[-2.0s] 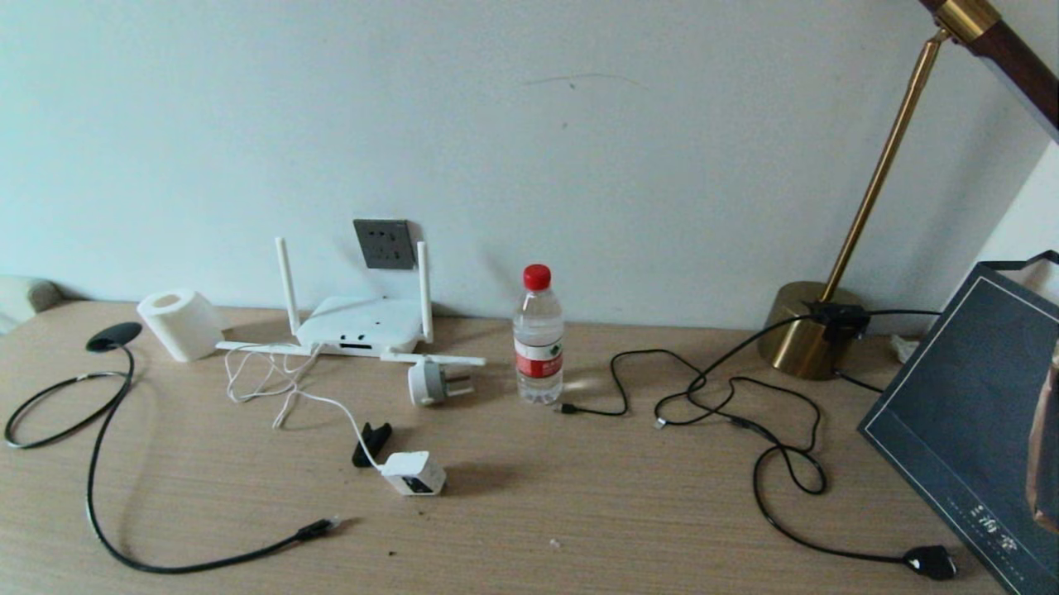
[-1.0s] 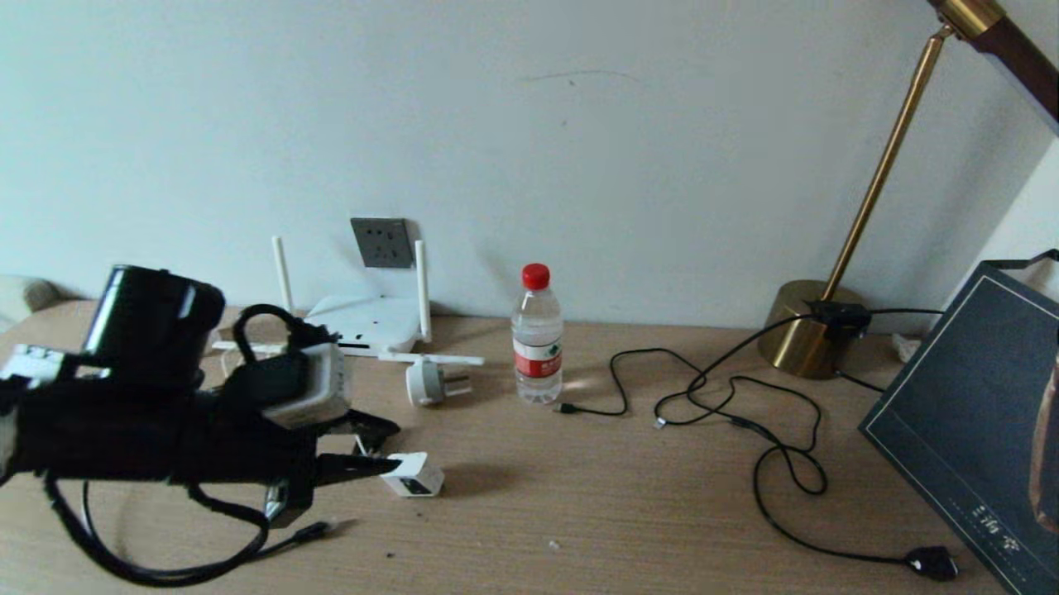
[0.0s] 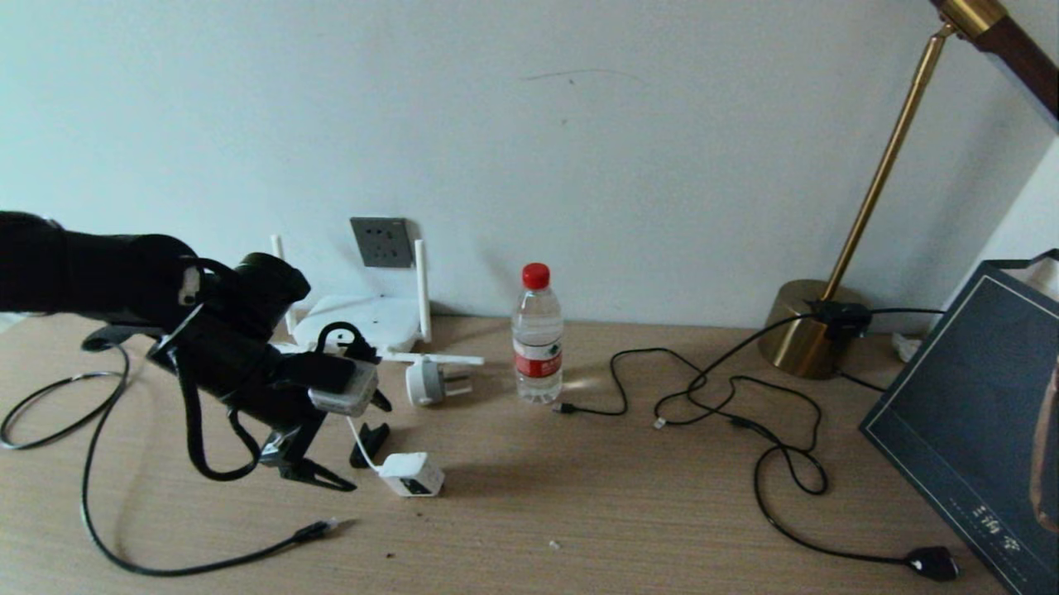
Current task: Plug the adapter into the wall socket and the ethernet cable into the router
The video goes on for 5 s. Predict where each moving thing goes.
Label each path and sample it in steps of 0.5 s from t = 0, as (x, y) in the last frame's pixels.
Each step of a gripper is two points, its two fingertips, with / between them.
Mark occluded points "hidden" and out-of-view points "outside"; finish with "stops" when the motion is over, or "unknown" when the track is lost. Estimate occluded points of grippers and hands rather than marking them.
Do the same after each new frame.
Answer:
white power adapter: (412, 474) (412, 474) (412, 474) (412, 474) (412, 474) (413, 476) (415, 479) (361, 426) (286, 353) (256, 351) (276, 331)
left gripper: (356, 489)/(392, 410) (375, 493)/(409, 412) (394, 497)/(426, 415) (409, 502)/(440, 418) (410, 506)/(441, 423) (417, 505)/(441, 435) (427, 500)/(440, 452) (383, 435)/(385, 404) (320, 349)/(311, 333) (287, 332)/(260, 331) (300, 312)/(269, 317)

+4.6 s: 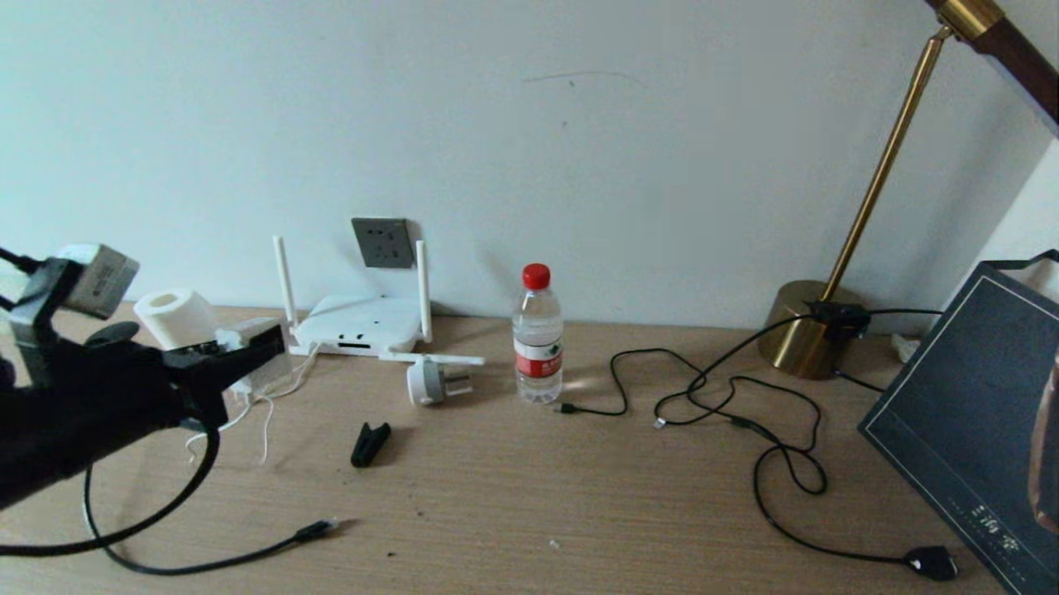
white power adapter: (253, 355) (281, 324) (310, 291) (336, 276) (358, 267) (362, 264) (361, 260) (359, 256) stops
left gripper: (283, 334)/(252, 336) (305, 306)/(273, 312) (328, 270)/(297, 277) (354, 262)/(324, 268) (376, 257)/(346, 263) (379, 254)/(349, 261) (377, 251)/(347, 257) (376, 246)/(346, 252) stops

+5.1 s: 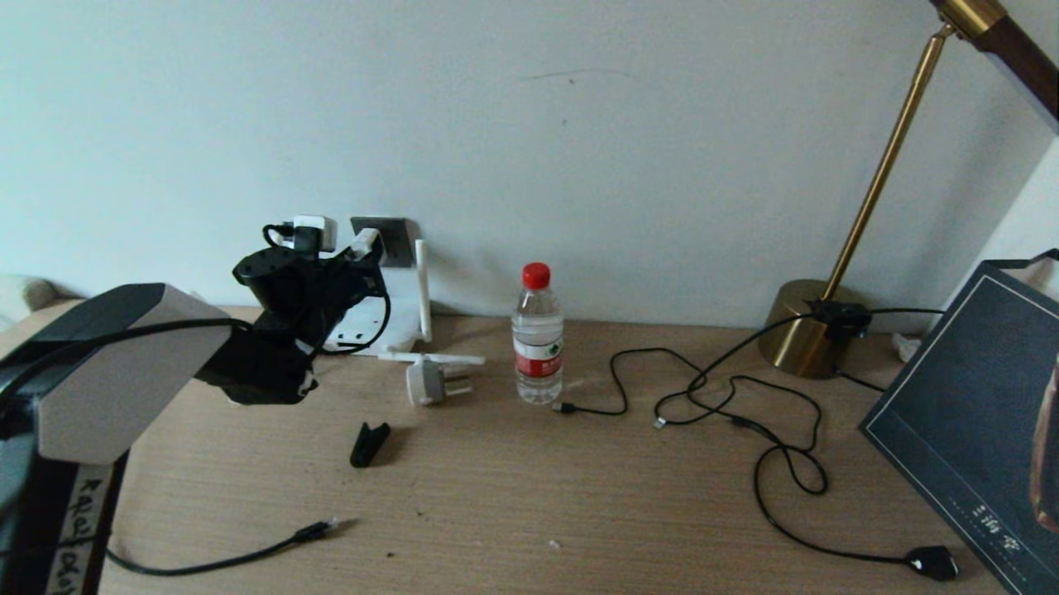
left gripper: (381, 240)/(351, 246) (387, 238)/(358, 243) (391, 235)/(359, 241) (392, 236)/(360, 242) (395, 236)/(357, 240) (399, 243)/(349, 242) (397, 254)/(336, 251) (386, 248)/(313, 243) (352, 314)/(277, 287) (313, 434)/(276, 366) (273, 567)/(289, 453)

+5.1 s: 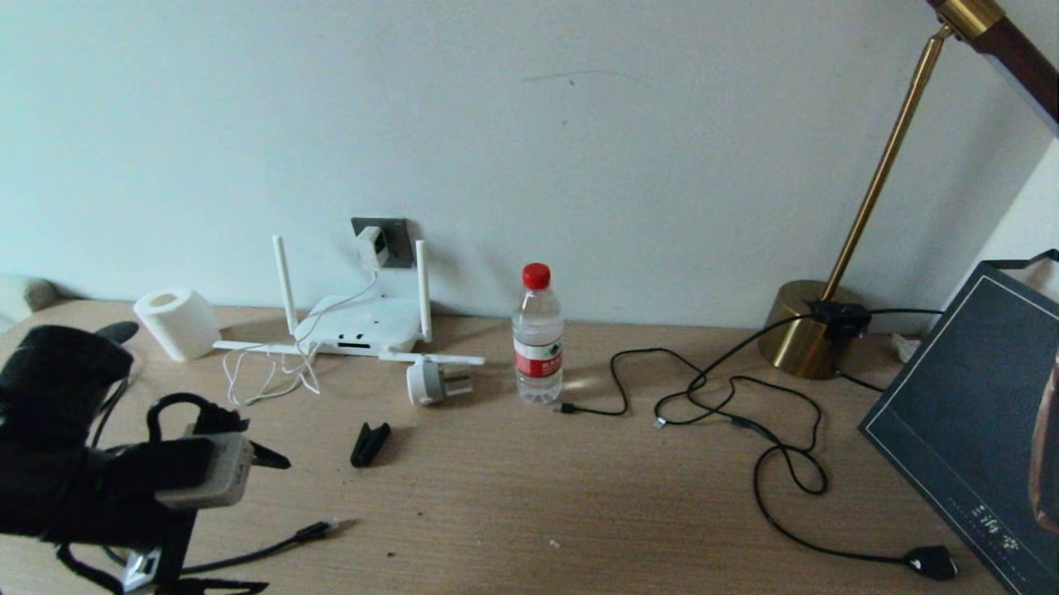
black ethernet cable: (124, 469) (124, 469) (124, 469) (124, 469) (124, 469) (125, 470) (125, 471) (128, 433) (139, 385) (158, 358) (180, 339)
left gripper: (268, 585)/(291, 464) (261, 587)/(300, 478) (285, 586)/(314, 489) (294, 586)/(319, 492) (291, 585)/(316, 501) (295, 566)/(310, 519) (299, 543)/(303, 535) (304, 462)/(306, 452) (304, 364)/(304, 355) (329, 312)/(329, 303) (366, 274)/(364, 266)

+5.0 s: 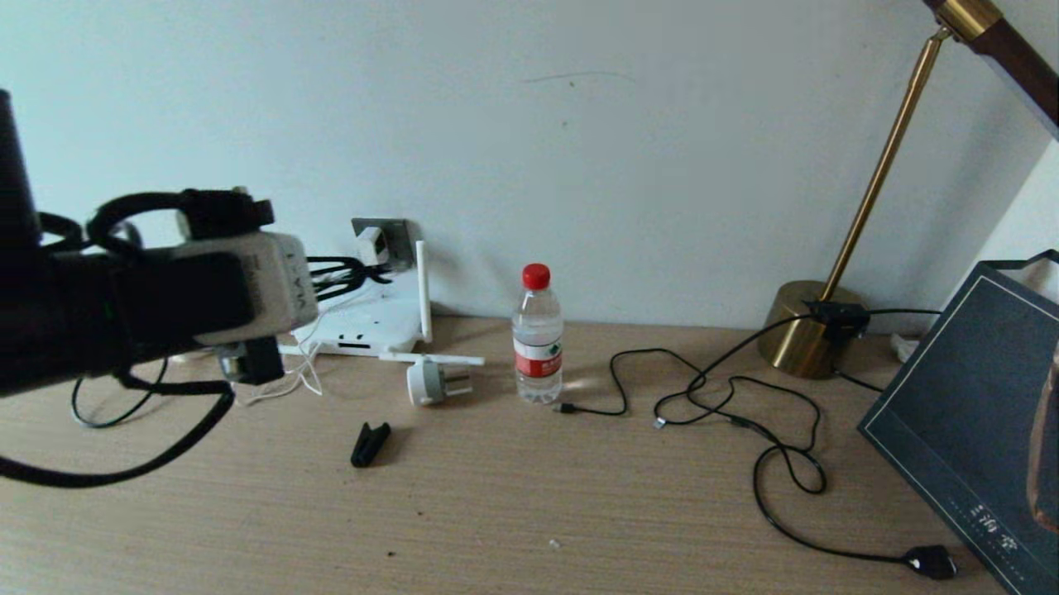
black ethernet cable: (180, 339) (216, 321) (243, 306) (254, 302) (260, 303) (262, 304) (264, 306) (269, 312) (281, 332) (303, 312) (300, 311)
left gripper: (366, 274)/(364, 266) (455, 258)/(454, 249) (531, 248)/(531, 240) (562, 257)/(562, 248) (569, 261)/(569, 253) (571, 264)/(571, 255) (574, 271)/(573, 258) (581, 300)/(576, 248) (536, 332)/(525, 226) (559, 318)/(539, 178) (575, 309)/(556, 167)
right gripper: outside outside (733, 261)/(738, 266) (617, 236)/(622, 241) (569, 251)/(577, 255) (568, 257)/(575, 260) (576, 262)/(580, 266) (582, 268)/(585, 274) (594, 255)/(596, 264) (614, 200)/(614, 213) (612, 200)/(612, 215)

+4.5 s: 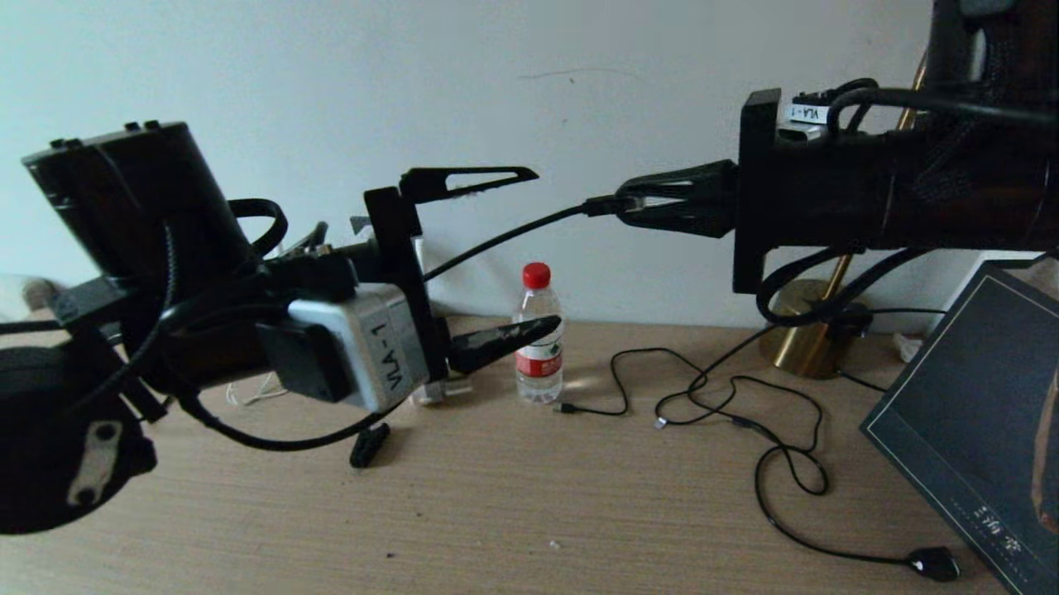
black ethernet cable: (304, 311) (300, 311) (296, 312) (293, 312) (292, 312) (291, 312) (290, 310) (262, 317) (207, 366) (164, 422) (158, 429)
left gripper: (561, 317)/(539, 175) (576, 308)/(557, 166) (592, 299)/(574, 157) (602, 284)/(587, 158) (601, 260)/(592, 182) (599, 235)/(596, 205) (594, 225)/(593, 211) (520, 211)/(515, 197) (423, 261)/(413, 248) (367, 343)/(356, 334) (356, 366)/(346, 359)
right gripper: (616, 197)/(616, 210) (612, 200)/(612, 215) (608, 204)/(608, 220) (605, 208)/(605, 224) (602, 211)/(602, 226) (598, 214)/(598, 229) (595, 198)/(599, 253) (667, 201)/(702, 267) outside outside outside

